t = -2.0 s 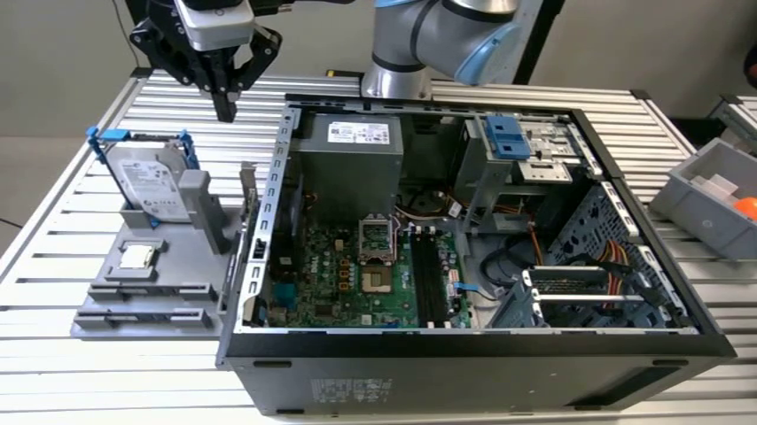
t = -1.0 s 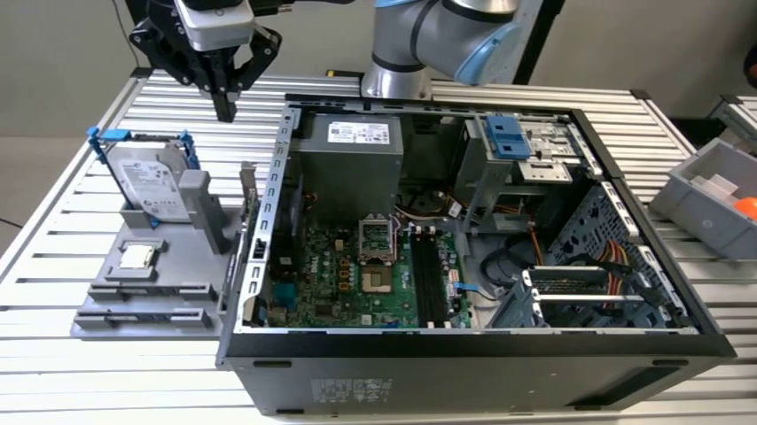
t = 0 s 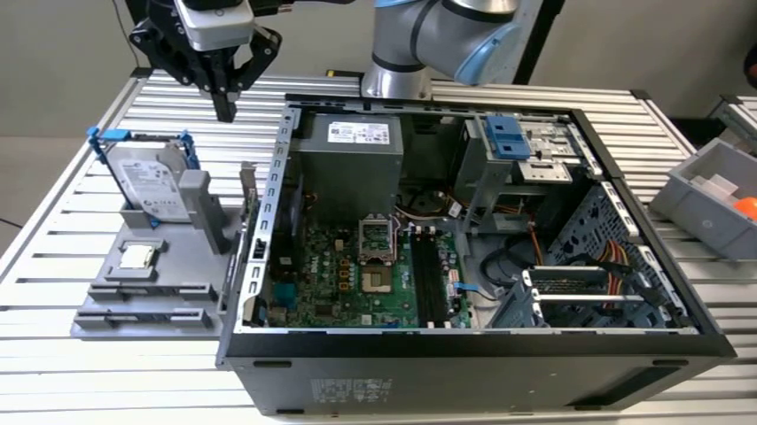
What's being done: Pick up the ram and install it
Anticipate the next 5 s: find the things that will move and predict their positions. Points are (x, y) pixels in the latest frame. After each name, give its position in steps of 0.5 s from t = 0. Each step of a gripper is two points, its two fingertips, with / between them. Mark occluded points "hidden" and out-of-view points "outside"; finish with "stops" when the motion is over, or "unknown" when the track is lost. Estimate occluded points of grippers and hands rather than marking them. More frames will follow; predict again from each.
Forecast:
gripper: (229, 117)/(229, 117) (229, 117)/(229, 117) (229, 117)/(229, 117) (229, 117)/(229, 117) (229, 117)/(229, 117) (229, 117)/(229, 117) (221, 117)/(221, 117) (212, 117)/(212, 117) (209, 116)/(209, 116) (206, 116)/(206, 116) (202, 116)/(202, 116)

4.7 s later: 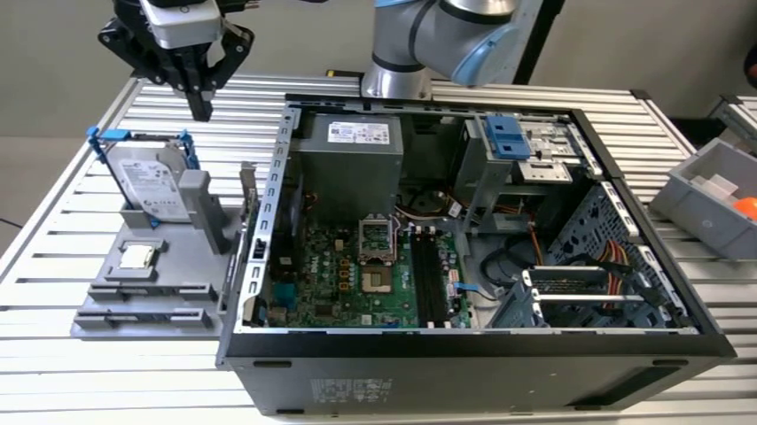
gripper: (204, 116)/(204, 116) (200, 116)/(200, 116) (194, 116)/(194, 116) (186, 116)/(186, 116) (180, 115)/(180, 115) (174, 115)/(174, 115) (169, 115)/(169, 115) (164, 115)/(164, 115) (151, 115)/(151, 115) (145, 114)/(145, 114) (139, 115)/(139, 115)

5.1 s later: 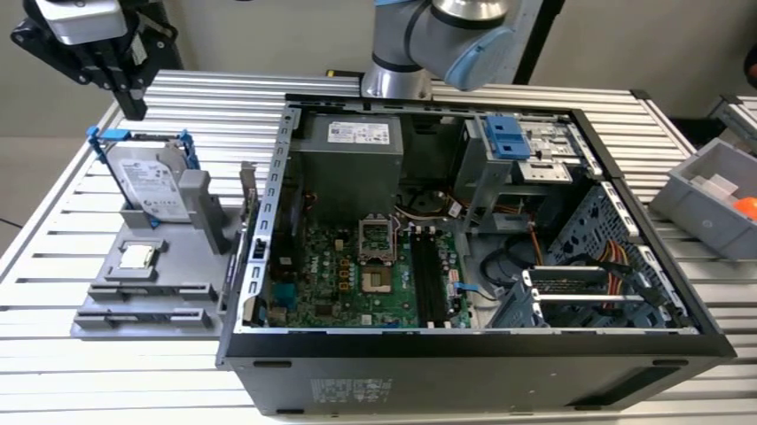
gripper: (139, 115)/(139, 115) (138, 115)/(138, 115) (136, 119)/(136, 119) (133, 125)/(133, 125) (129, 132)/(129, 132) (124, 138)/(124, 138) (119, 145)/(119, 145) (114, 151)/(114, 151) (109, 158)/(109, 158) (104, 164)/(104, 164) (100, 170)/(100, 170)

